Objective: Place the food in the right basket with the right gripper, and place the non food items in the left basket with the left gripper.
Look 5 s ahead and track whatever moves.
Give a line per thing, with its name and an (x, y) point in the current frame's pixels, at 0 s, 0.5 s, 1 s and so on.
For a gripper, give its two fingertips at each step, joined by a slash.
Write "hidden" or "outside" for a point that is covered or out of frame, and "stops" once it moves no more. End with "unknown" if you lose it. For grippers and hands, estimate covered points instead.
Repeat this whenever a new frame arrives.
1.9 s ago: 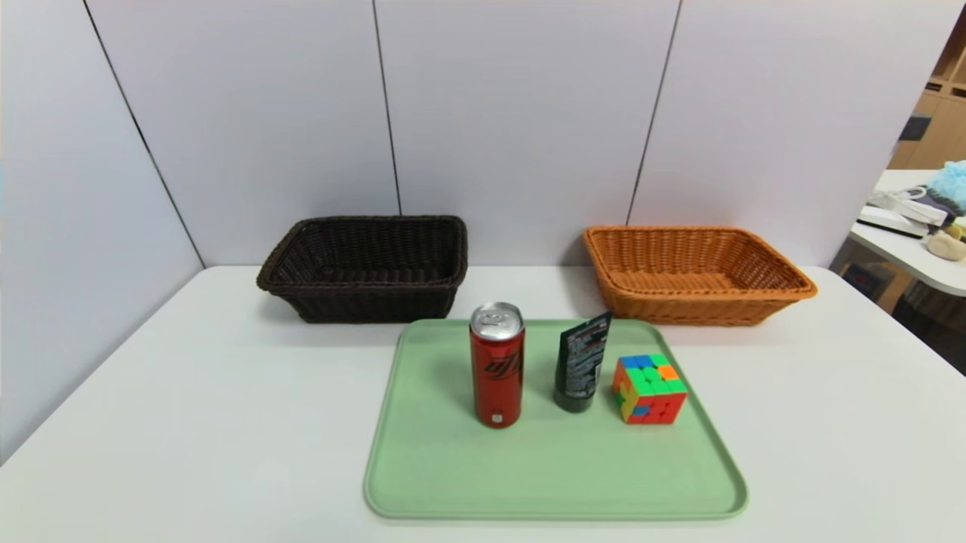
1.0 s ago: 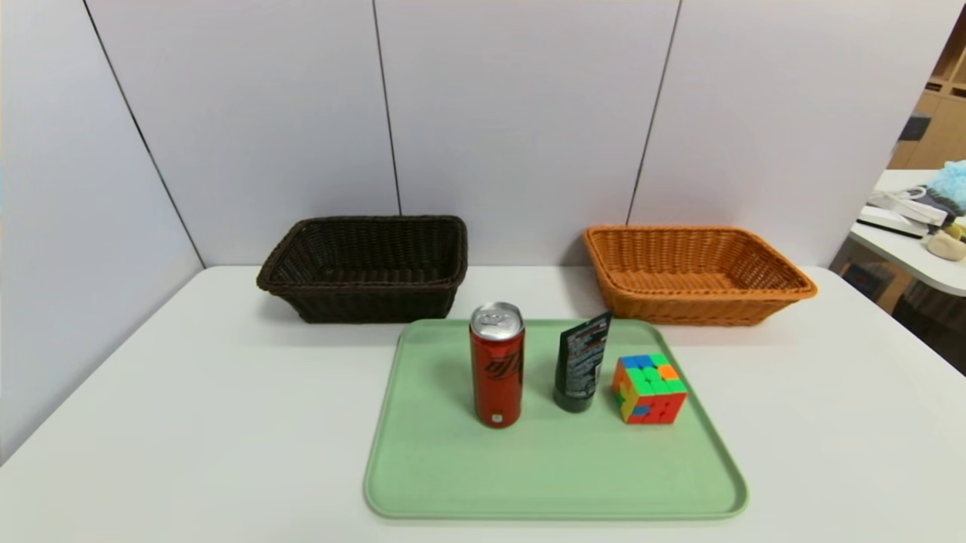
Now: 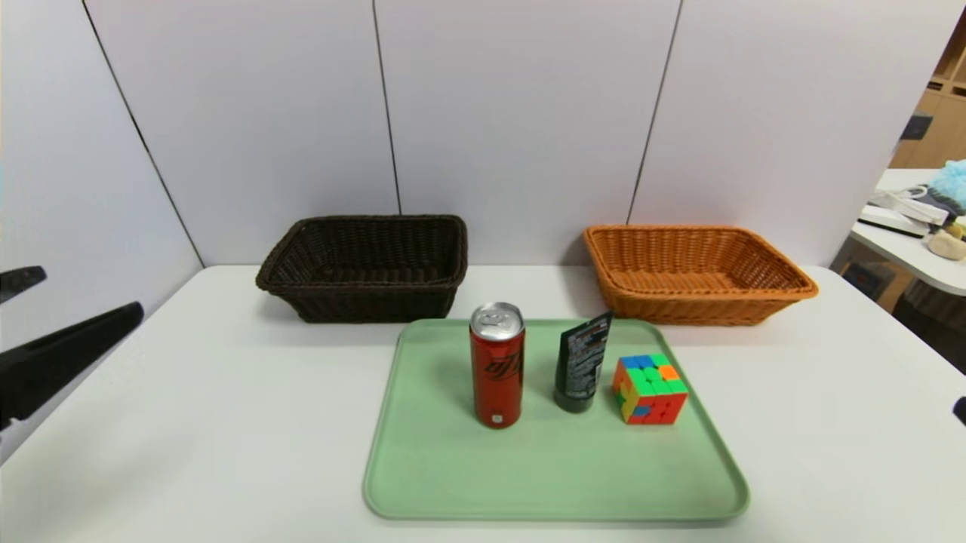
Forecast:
robot's left gripper: (45, 277)/(137, 304) (154, 327)/(230, 357) (181, 362)/(253, 393) (190, 375)/(261, 406) (186, 377)/(257, 410) (184, 377)/(255, 411) (186, 377)/(257, 412) (187, 382)/(258, 416) stops
robot's right gripper: (951, 404)/outside (688, 404)/(724, 313) (527, 416)/(581, 337) (469, 414)/(528, 342) (473, 422)/(532, 351) (499, 415)/(560, 352) (503, 407)/(566, 348) (487, 412)/(549, 353) (475, 409)/(537, 353) (465, 401)/(527, 349) (461, 398)/(522, 350)

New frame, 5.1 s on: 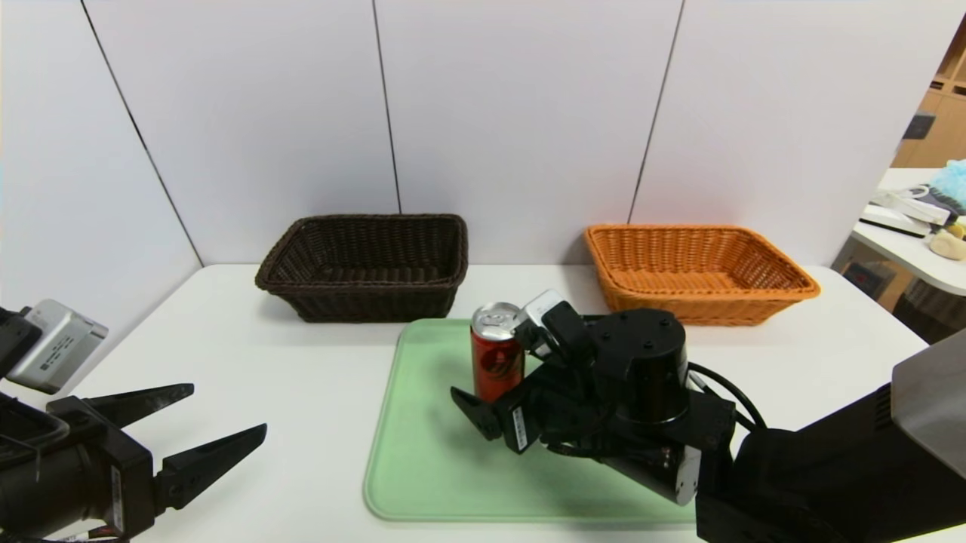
red soda can: (498, 365) (498, 365) (498, 365) (499, 365) (496, 364) (496, 353) (506, 314) (585, 204) (655, 161) (709, 163) (696, 211)
robot's left gripper: (190, 390)/(260, 424) (191, 391)/(261, 425) (191, 392)/(261, 427) (191, 395)/(261, 429) (191, 397)/(261, 432) (193, 401)/(263, 435) (194, 402)/(264, 436) (193, 409)/(263, 444) (195, 405)/(264, 440) (199, 402)/(268, 436) (210, 364)/(279, 392)
robot's right gripper: (458, 394)/(521, 346) (459, 397)/(521, 350) (465, 386)/(513, 349) (473, 381)/(506, 356) (473, 382)/(506, 357) (465, 358)/(499, 335) (475, 330)/(510, 310) (544, 215)/(581, 207) (653, 123)/(691, 123) (686, 162)/(721, 162) (675, 211)/(706, 211)

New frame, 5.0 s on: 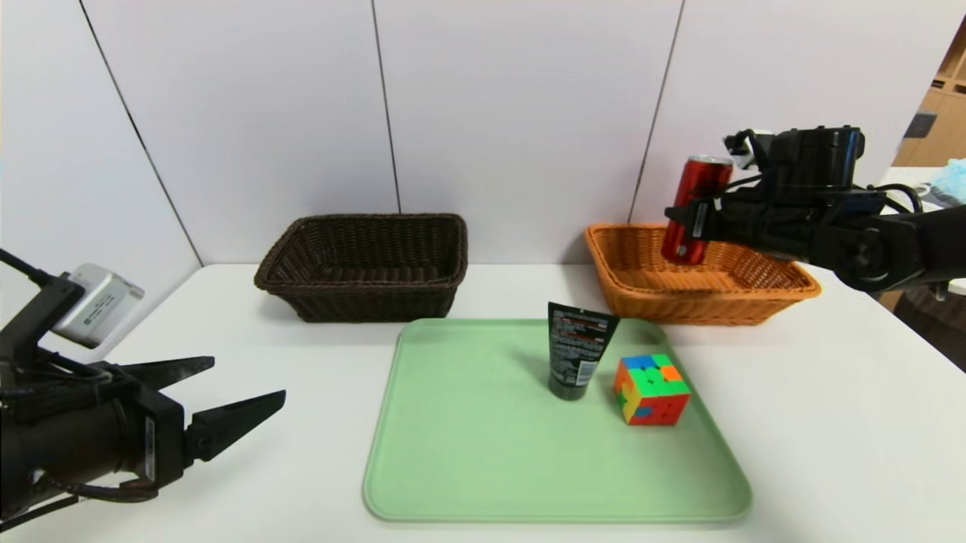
red soda can: (696, 211) (693, 232) (691, 237) (688, 243) stops
robot's left gripper: (210, 364)/(279, 392) (247, 313)/(317, 337) (263, 314)/(332, 338) (264, 317)/(332, 340) (265, 317)/(333, 340) (264, 315)/(333, 339) (272, 311)/(341, 337) (334, 287)/(410, 321) (400, 289)/(480, 327) (461, 292)/(549, 325) (514, 322)/(598, 363)
robot's right gripper: (675, 211)/(706, 211) (672, 234)/(701, 234) (672, 238)/(700, 238) (671, 239)/(699, 239) (663, 240)/(705, 240) (663, 227)/(714, 226) (694, 164)/(758, 162) (770, 156)/(854, 152) (872, 248)/outside (909, 256)/outside (936, 210)/outside

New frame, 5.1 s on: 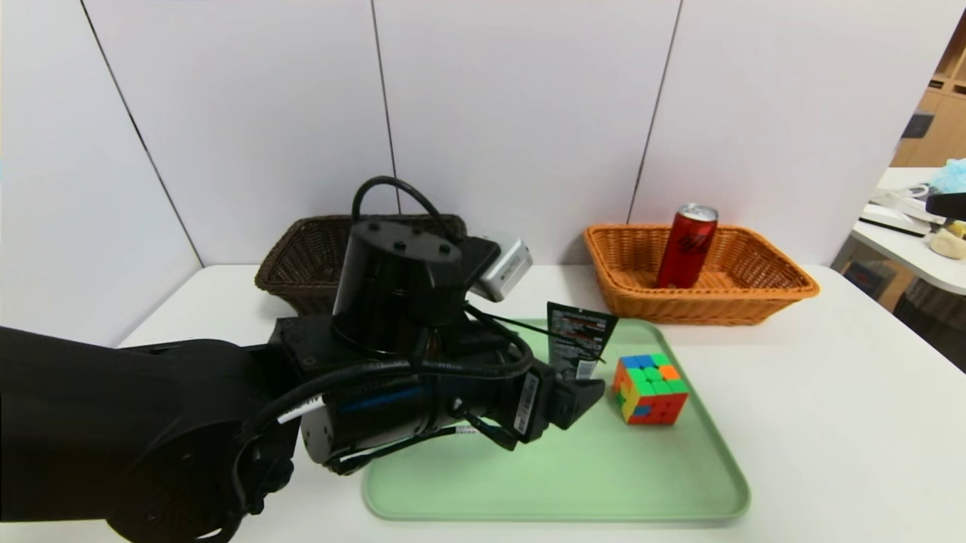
robot's left gripper: (515, 332)/(596, 375) (523, 325)/(594, 367) (524, 340)/(585, 379) (529, 328)/(586, 363) (542, 326)/(597, 360) (551, 326)/(606, 358) (556, 334)/(610, 364) (559, 333)/(612, 362) (560, 332)/(614, 359) (568, 336)/(603, 354) (577, 341)/(592, 349)
robot's right gripper: (937, 209)/outside (948, 218)/outside outside outside outside outside outside outside (962, 299)/outside (960, 305)/outside (955, 314)/outside

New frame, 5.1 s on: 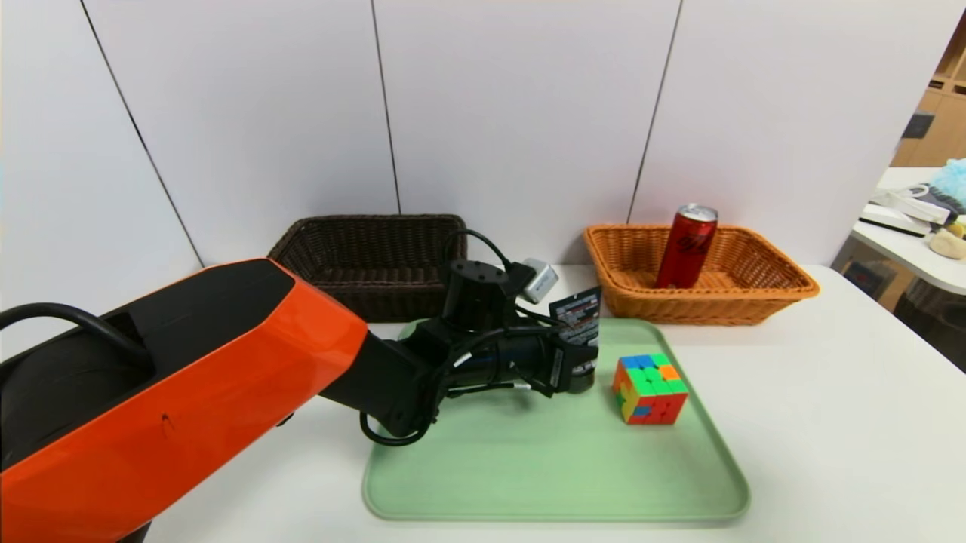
black cosmetic tube: (575, 342) (563, 277) (551, 211) (442, 159) (370, 186) (360, 213) (351, 241) (349, 254) stops
robot's left gripper: (577, 341)/(592, 349) (576, 327)/(591, 333) (554, 218)/(571, 219) (442, 159)/(456, 156) (374, 187)/(388, 186) (355, 219)/(368, 219) (348, 240)/(361, 240) (337, 241)/(372, 242) (324, 208)/(370, 210) (368, 141)/(425, 148) (482, 180)/(545, 201)
robot's right gripper: (954, 316)/outside (951, 321)/outside (947, 337)/outside (949, 330)/outside (949, 327)/outside (949, 325)/outside (946, 327)/outside (945, 330)/outside (945, 334)/outside (947, 337)/outside (956, 343)/outside

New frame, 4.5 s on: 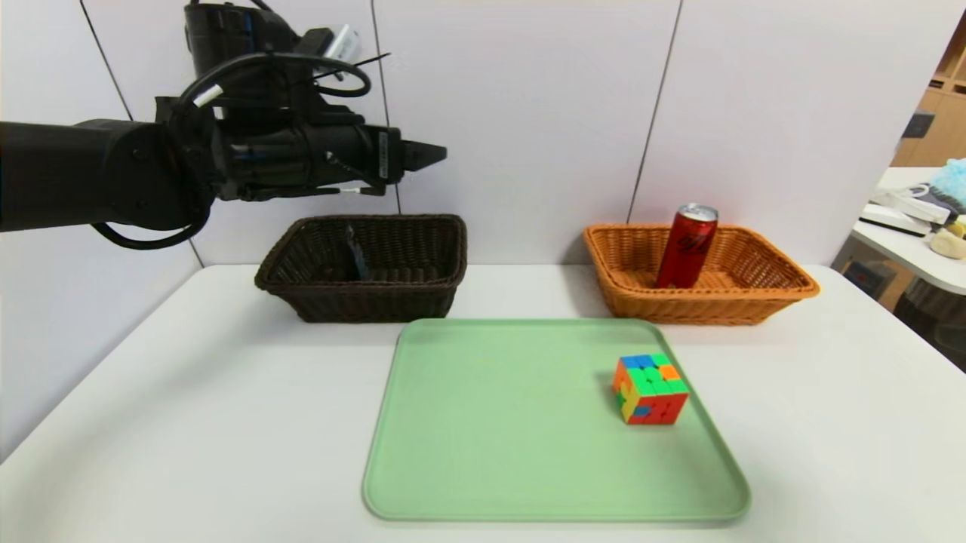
robot's left gripper: (376, 140)/(434, 148) (487, 187)/(548, 209) (540, 282)/(584, 331) (579, 342)/(623, 402) (587, 347)/(631, 406) (597, 353)/(639, 411) (609, 360)/(652, 418) (622, 359)/(666, 417) (627, 357)/(672, 414) (637, 359)/(683, 415) (644, 364)/(692, 420)
robot's right gripper: (948, 337)/outside (957, 343)/outside (958, 345)/outside (961, 344)/outside outside outside (964, 331)/outside outside outside stops

